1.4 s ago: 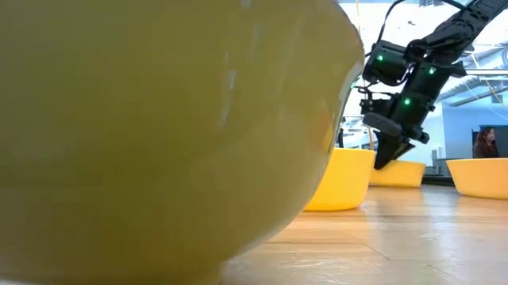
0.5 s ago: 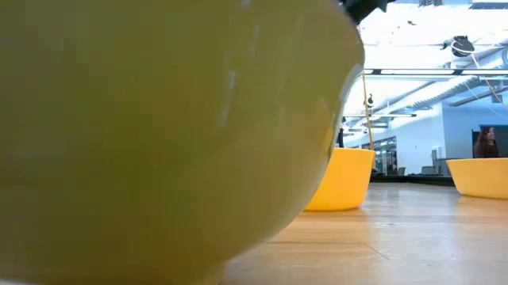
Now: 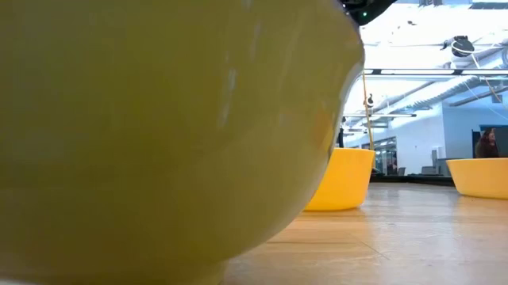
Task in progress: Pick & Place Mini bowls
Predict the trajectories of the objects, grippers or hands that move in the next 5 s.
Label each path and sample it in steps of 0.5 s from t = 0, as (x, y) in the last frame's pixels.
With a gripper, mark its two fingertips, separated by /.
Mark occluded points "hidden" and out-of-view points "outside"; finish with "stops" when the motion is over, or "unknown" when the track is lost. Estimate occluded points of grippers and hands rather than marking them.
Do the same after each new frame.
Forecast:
small yellow bowl: (484, 177) (484, 177) (484, 177) (484, 177) (484, 177) (484, 177) (484, 177) (482, 177) (432, 167) (350, 129) hidden
black robot gripper: (270, 103)/(275, 103) (271, 113)/(276, 113) (273, 123)/(278, 123) (274, 131)/(282, 131) (274, 114)/(289, 114) (292, 92)/(311, 92) (392, 120)/(408, 112) (460, 171)/(478, 161) (414, 168)/(430, 163) (333, 121)/(341, 119) (278, 83)/(283, 83)

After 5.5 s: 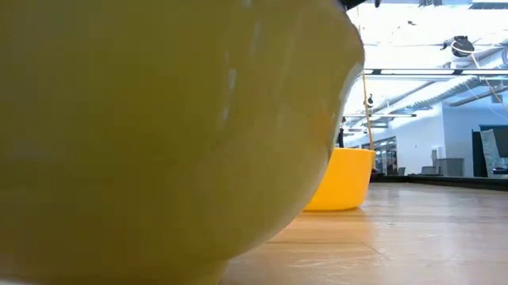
black robot gripper: (258, 79)/(264, 79) (266, 103)/(271, 103) (276, 125)/(281, 125) (283, 135)/(289, 135) (286, 127)/(291, 127) (283, 124)/(288, 124) (275, 127)/(281, 127) (270, 131)/(275, 131) (268, 127)/(277, 127) (264, 124)/(279, 124) (260, 125)/(277, 125)

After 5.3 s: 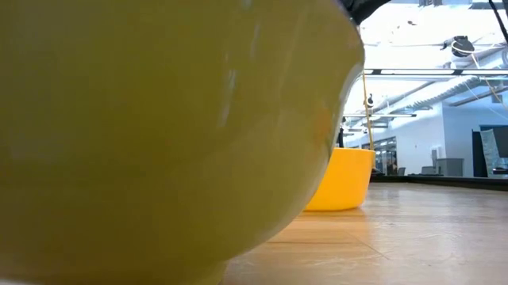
black robot gripper: (258, 127)/(276, 127) (232, 96)/(250, 96) (233, 85)/(251, 85) (279, 102)/(297, 102) (318, 135)/(334, 135) (323, 160)/(336, 159) (321, 148)/(330, 147) (311, 113)/(317, 113) (285, 91)/(291, 91) (275, 103)/(281, 103) (274, 111)/(279, 111)

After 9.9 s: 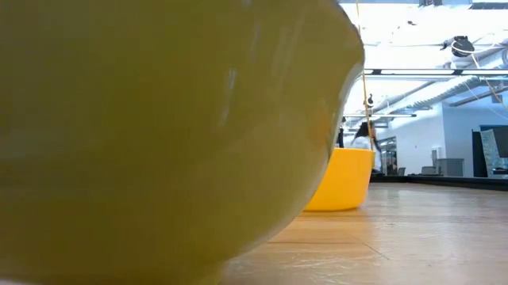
small yellow bowl: (322, 179) (322, 179) (322, 179) (322, 179) (322, 179) (322, 179) (322, 179) (321, 179) (317, 179) (313, 174) (317, 154)
black robot gripper: outside outside outside outside (270, 71)/(250, 71) (288, 69)/(266, 69) (320, 82)/(296, 83) (351, 126)/(329, 128) (357, 163)/(340, 163) (338, 164)/(328, 162) (333, 135)/(325, 135)

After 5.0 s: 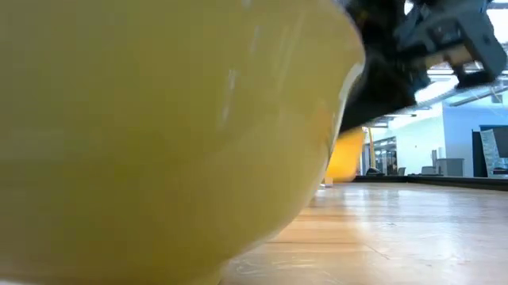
black robot gripper: (333, 135)/(325, 135) (250, 79)/(244, 79) (269, 80)/(264, 80) (283, 104)/(278, 104) (290, 127)/(284, 127) outside outside outside outside outside outside

